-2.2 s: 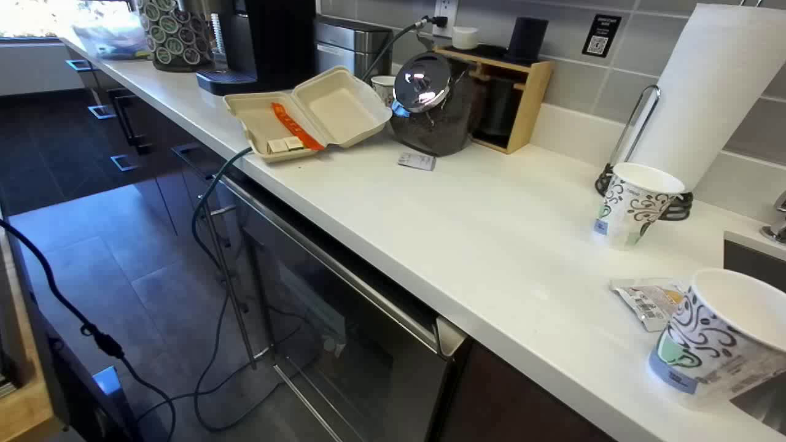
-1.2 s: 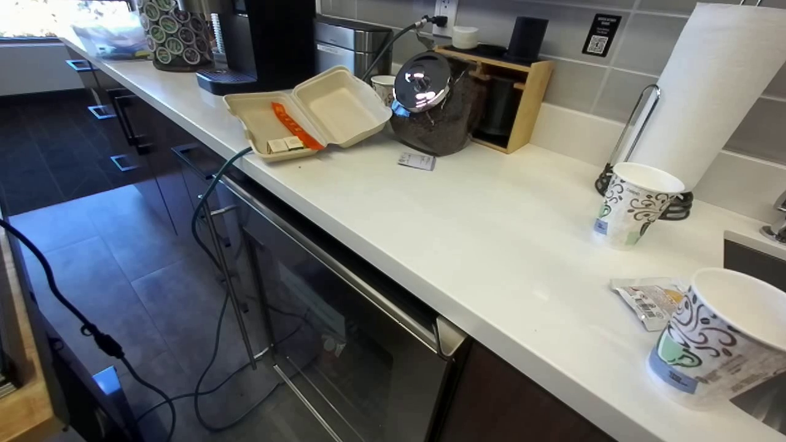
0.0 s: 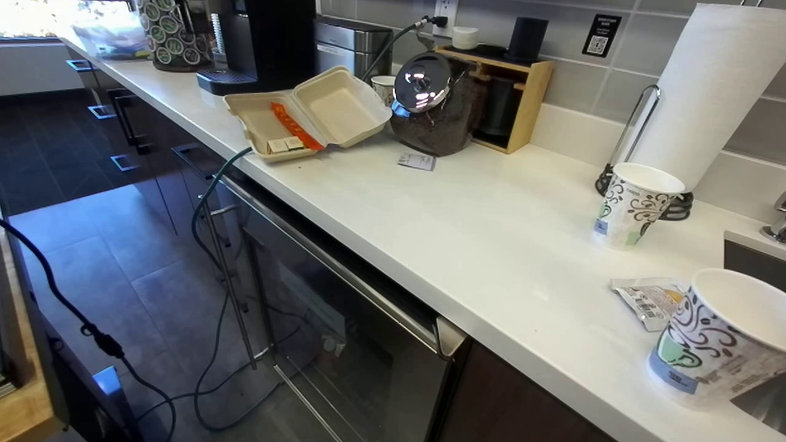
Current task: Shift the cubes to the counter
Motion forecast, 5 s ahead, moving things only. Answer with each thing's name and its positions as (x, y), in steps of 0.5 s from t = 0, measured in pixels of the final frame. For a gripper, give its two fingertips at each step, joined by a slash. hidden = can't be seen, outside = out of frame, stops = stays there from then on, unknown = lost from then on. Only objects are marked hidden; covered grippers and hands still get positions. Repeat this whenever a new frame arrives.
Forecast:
small wooden letter cube: (293, 144) (293, 144) (293, 144) (293, 144) (293, 144) (293, 143) (284, 142) (279, 141) (276, 137) (280, 122) (306, 114)
small wooden letter cube: (278, 146) (278, 146) (278, 146) (278, 147) (278, 147) (277, 147) (269, 144) (263, 144) (260, 142) stops
beige clamshell takeout container: (308, 114) (308, 114) (308, 114) (308, 115) (308, 115) (308, 115) (306, 113) (296, 109) (287, 107) stops
orange sauce packet: (295, 128) (295, 128) (295, 128) (295, 128) (296, 128) (296, 128) (290, 128) (281, 123) (274, 120) stops
gripper: (204, 36)/(196, 36) (258, 107)/(241, 93) (273, 121)/(254, 105) (298, 141)/(279, 125) (306, 147)/(288, 130) (307, 149)/(291, 132) (293, 146)/(277, 127) (284, 146)/(270, 131) (283, 143)/(276, 136) (282, 119)/(276, 114) (313, 105)/(309, 101)

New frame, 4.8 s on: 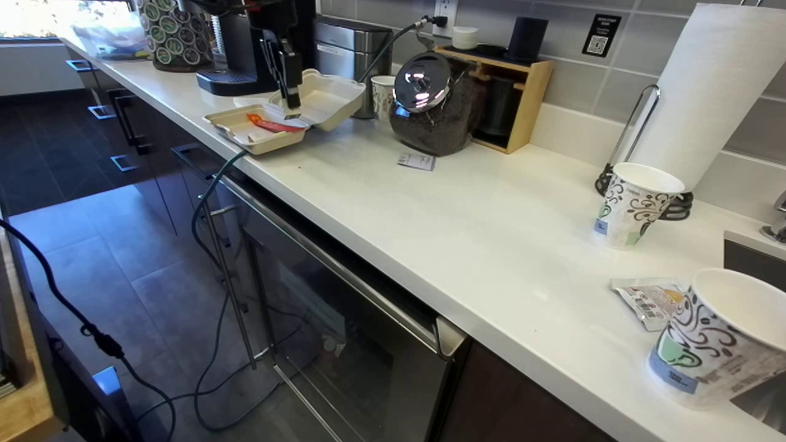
small wooden letter cube: (290, 109) (329, 121) (348, 129) (367, 139) (387, 149) (403, 159) (402, 167) stops
gripper: (295, 106)/(290, 102) (334, 118)/(331, 113) (351, 126)/(349, 121) (387, 128)/(385, 121) (402, 147)/(401, 137) (407, 163)/(408, 152) (405, 174)/(408, 155) (363, 162)/(365, 133) (291, 124)/(288, 102) (286, 121)/(279, 102) (266, 130)/(259, 115)

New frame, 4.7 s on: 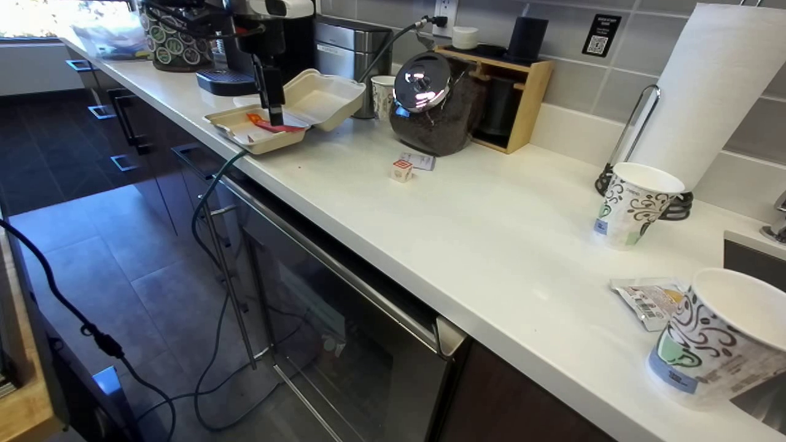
gripper: (277, 125)/(269, 108) (263, 135)/(259, 122) (260, 141)/(259, 130) (261, 132)/(259, 123) (260, 133)/(258, 125) (263, 141)/(260, 133) (266, 144)/(265, 140) (273, 132)/(273, 132) (276, 121)/(275, 118) (276, 136)/(272, 125) (276, 149)/(269, 133)

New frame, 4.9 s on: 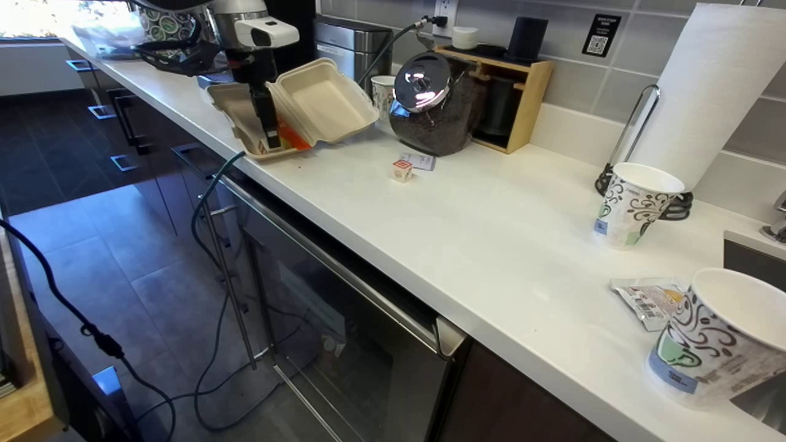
small wooden letter cube: (271, 144) (271, 142) (270, 141) (269, 130) (271, 117) (288, 114) (317, 118) (352, 124) (383, 144) (409, 170) (416, 185)
gripper: (276, 147)/(270, 131) (275, 150)/(270, 134) (274, 146)/(272, 137) (273, 132)/(273, 124) (267, 108)/(268, 102) (279, 118)/(285, 116) (329, 115)/(335, 119) (348, 112)/(352, 117) (408, 136)/(404, 138) (416, 168)/(410, 166) (424, 183)/(418, 180)

